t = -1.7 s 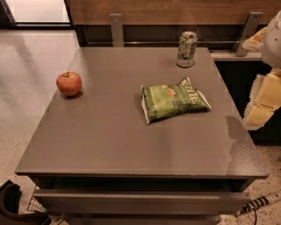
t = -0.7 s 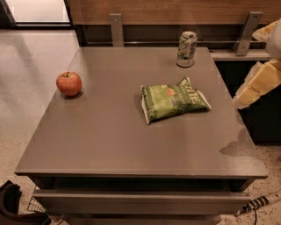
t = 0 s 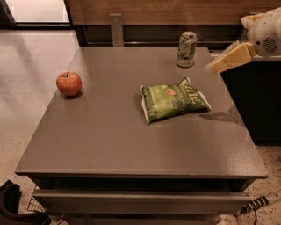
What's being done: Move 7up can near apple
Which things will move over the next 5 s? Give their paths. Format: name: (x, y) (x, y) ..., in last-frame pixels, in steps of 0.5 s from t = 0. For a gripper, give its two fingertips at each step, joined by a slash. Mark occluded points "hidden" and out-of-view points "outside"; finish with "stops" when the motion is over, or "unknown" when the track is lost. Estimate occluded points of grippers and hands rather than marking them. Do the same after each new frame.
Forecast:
7up can: (187, 49) (187, 49) (187, 49) (187, 49) (187, 49) (187, 49) (187, 49) (187, 49) (186, 49) (184, 50) (181, 50)
robot gripper: (209, 69)/(242, 20) (194, 60)/(235, 22) (188, 56)/(232, 24) (185, 54)/(228, 26) (179, 52)/(216, 29) (179, 52)/(213, 32) (180, 52)/(212, 32) (178, 52)/(209, 33) (175, 49)/(198, 37) (172, 46)/(189, 39) (172, 46)/(187, 39)

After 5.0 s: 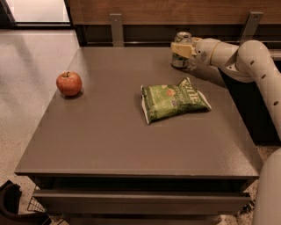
7up can: (181, 50) (181, 50) (179, 45) (174, 41) (164, 43) (138, 54) (117, 62) (103, 68) (97, 73) (96, 75) (96, 76)
robot gripper: (172, 46)/(187, 39) (171, 46)/(186, 39) (168, 41)/(184, 33) (162, 37)/(178, 28) (151, 40)/(168, 29) (123, 53)/(142, 38) (102, 62)/(120, 45) (89, 69)/(104, 50) (84, 73)/(98, 56) (84, 75)/(97, 58) (84, 77)/(97, 59)

